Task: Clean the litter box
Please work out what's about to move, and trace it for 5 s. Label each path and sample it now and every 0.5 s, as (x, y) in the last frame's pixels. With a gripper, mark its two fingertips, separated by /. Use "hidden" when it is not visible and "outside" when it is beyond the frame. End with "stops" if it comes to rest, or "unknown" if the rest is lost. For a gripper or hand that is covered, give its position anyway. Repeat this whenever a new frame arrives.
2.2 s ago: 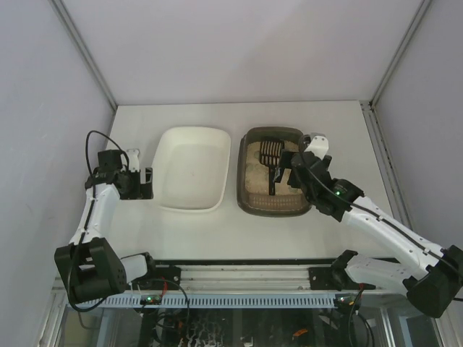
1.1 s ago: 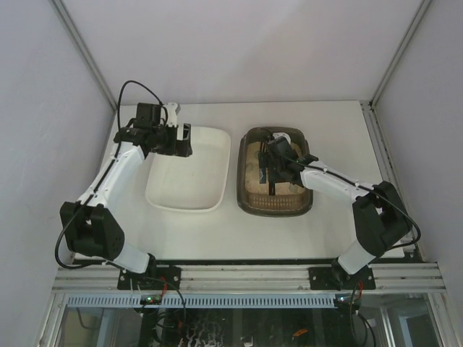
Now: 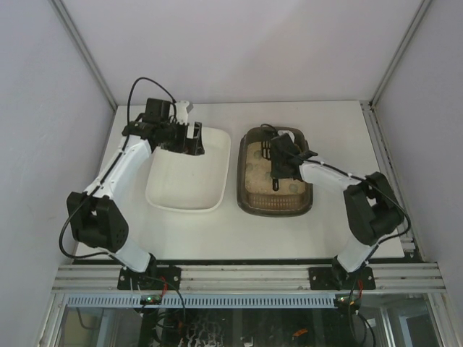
black slotted litter scoop: (273, 155) (274, 144) (265, 162) (262, 164) (261, 170) (266, 169) (273, 160) (285, 158) (277, 156) (268, 153) (261, 152)
robot's left gripper: (182, 148)/(204, 152) (204, 133)/(222, 133) (241, 139)/(259, 142) (251, 148)/(266, 151) (258, 167)/(259, 167) (254, 148)/(254, 148) (246, 147)/(254, 146) (219, 137)/(240, 134) (220, 149)/(240, 138) (221, 150)/(240, 138) (198, 136)/(216, 122)
robot's right gripper: (275, 174)/(277, 174) (278, 169)/(280, 169) (270, 182)/(273, 182) (265, 188)/(268, 187) (256, 195)/(276, 193) (255, 190)/(258, 190) (262, 189)/(264, 189) (281, 193)/(284, 194) (273, 181)/(276, 182) (262, 179)/(265, 180) (253, 180)/(255, 181)

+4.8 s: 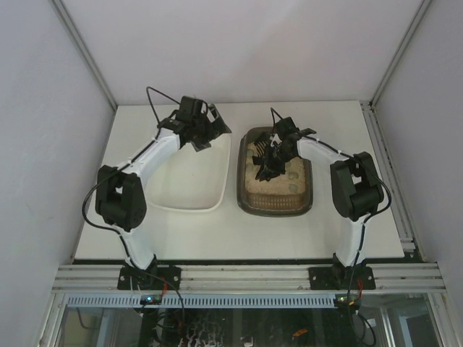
black slotted litter scoop: (263, 152) (258, 153) (260, 155) (259, 156) (258, 157) (257, 158) (256, 162) (256, 166) (265, 167) (275, 166) (283, 165)
grey-green clump: hidden hidden hidden hidden hidden hidden hidden (247, 170) (255, 165) (266, 160) (275, 155)
robot's left gripper: (211, 144)/(229, 131) (196, 141)/(214, 127) (196, 145)/(215, 132) (190, 149)/(210, 139) (190, 154)/(210, 143) (190, 154)/(211, 144) (198, 157)/(218, 147) (224, 169)/(245, 163) (210, 158)/(231, 152) (157, 149)/(182, 149) (147, 179)/(171, 183)
robot's right gripper: (257, 179)/(259, 180) (253, 181)/(255, 182) (253, 182)/(255, 183) (255, 187)/(257, 188) (253, 185)/(256, 186) (255, 188)/(258, 189) (259, 196)/(261, 197) (254, 196)/(256, 197) (259, 197)/(261, 198) (267, 204)/(269, 206) (268, 189)/(268, 189)

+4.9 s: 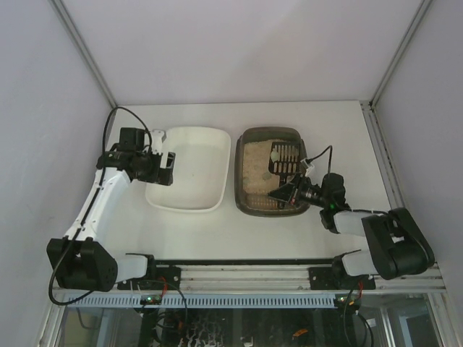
black slotted litter scoop: (284, 166) (280, 164) (277, 162) (272, 163) (242, 153) (219, 150) (215, 161) (204, 168) (207, 163) (251, 170) (283, 173)
grey-green clump: (275, 155) (274, 153) (273, 151) (265, 159) (232, 156) hidden hidden hidden (192, 208) stops
robot's left gripper: (147, 176)/(171, 180) (151, 182)/(174, 186) (152, 182)/(175, 186) (154, 184)/(174, 187) (132, 178)/(152, 173) (121, 183)/(140, 172) (105, 182)/(130, 174) (104, 174)/(131, 168) (102, 168)/(129, 161) (160, 149)/(184, 153) (216, 153)/(237, 154)
robot's right gripper: (267, 193)/(268, 194) (268, 185)/(268, 185) (265, 182)/(265, 183) (264, 187)/(265, 188) (232, 185)/(233, 185) (222, 194)/(225, 193) (232, 193)/(235, 191) (225, 191)/(227, 189) (230, 188)/(232, 186) (276, 190)/(279, 189) (284, 208)/(288, 208)

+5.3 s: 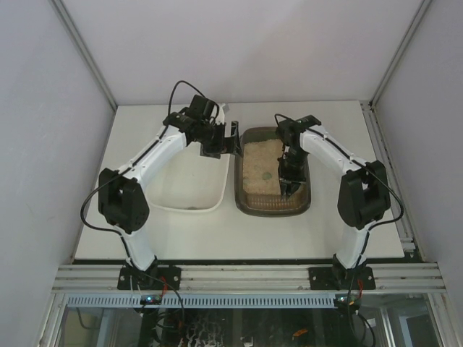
black slotted litter scoop: (285, 171) (282, 172) (277, 173) (271, 171) (277, 173) (281, 170) (282, 166) (279, 164) (275, 162) (259, 155) (238, 142)
grey-green clump: (266, 176) (266, 176) (265, 175) (263, 172) (267, 170) (272, 164) (275, 159) (273, 159) (273, 160) (257, 156) (231, 143)
robot's left gripper: (221, 157)/(243, 155) (226, 167)/(247, 165) (230, 175)/(251, 173) (230, 174)/(250, 172) (188, 145)/(212, 144) (150, 165)/(174, 163) (151, 171)/(174, 173) (152, 172)/(175, 174) (152, 172)/(175, 175) (153, 173)/(176, 175) (156, 182)/(173, 181)
robot's right gripper: (283, 199)/(286, 200) (279, 200)/(282, 201) (270, 197)/(273, 198) (265, 194)/(267, 196) (270, 189)/(272, 191) (267, 197)/(268, 199) (266, 192)/(267, 193) (259, 189)/(259, 190) (263, 185)/(263, 186) (253, 191)/(253, 192) (249, 183)/(249, 184)

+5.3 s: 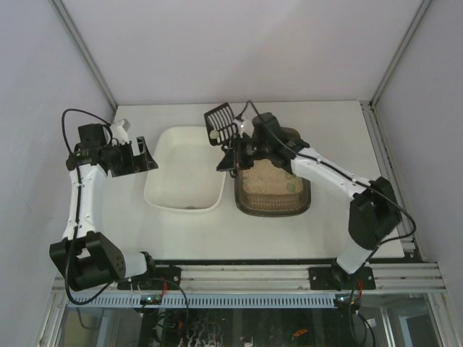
black slotted litter scoop: (224, 133) (211, 169) (212, 156) (277, 165) (288, 166) (285, 160) (282, 160) (278, 159) (275, 160) (274, 162) (282, 165)
grey-green clump: (214, 134) hidden hidden (218, 185) stops
grey-green clump: hidden (283, 163) (283, 163) hidden hidden hidden hidden hidden hidden hidden (273, 172)
robot's left gripper: (134, 170)/(156, 166) (123, 167)/(147, 161) (120, 172)/(144, 164) (184, 149)/(207, 147) (218, 158)/(239, 153) (212, 155)/(232, 149) (206, 153)/(225, 145) (206, 155)/(225, 147) stops
robot's right gripper: (218, 170)/(220, 170) (228, 197)/(230, 196) (237, 182)/(240, 180) (292, 195)/(295, 194) (297, 199)/(300, 198) (295, 191)/(298, 191) (287, 190)/(290, 190) (276, 189)/(279, 189) (269, 187)/(272, 188) (268, 192)/(271, 193) (277, 192)/(280, 193)

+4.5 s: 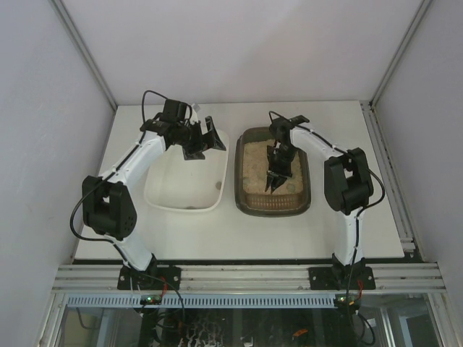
black slotted litter scoop: (274, 162) (282, 165) (289, 167) (284, 168) (279, 169) (278, 169) (278, 168) (280, 177) (275, 163) (274, 166) (279, 167)
grey-green clump: hidden (273, 172) (271, 172) (270, 171) (268, 170) (268, 168) (269, 164) (272, 171) (264, 157) (264, 168) (268, 168)
robot's left gripper: (205, 157)/(225, 149) (205, 157)/(224, 149) (205, 157)/(224, 149) (204, 157)/(224, 149) (205, 157)/(224, 149) (205, 157)/(224, 149) (200, 158)/(220, 152) (185, 156)/(207, 155) (171, 178)/(191, 182) (161, 186)/(181, 189) (159, 185)/(180, 188)
robot's right gripper: (267, 192)/(271, 193) (277, 192)/(280, 193) (286, 195)/(289, 196) (281, 199)/(284, 199) (274, 197)/(277, 198) (269, 192)/(272, 194) (269, 191)/(271, 193) (270, 203)/(272, 205) (259, 191)/(260, 192) (262, 194)/(262, 195) (261, 196)/(261, 197)

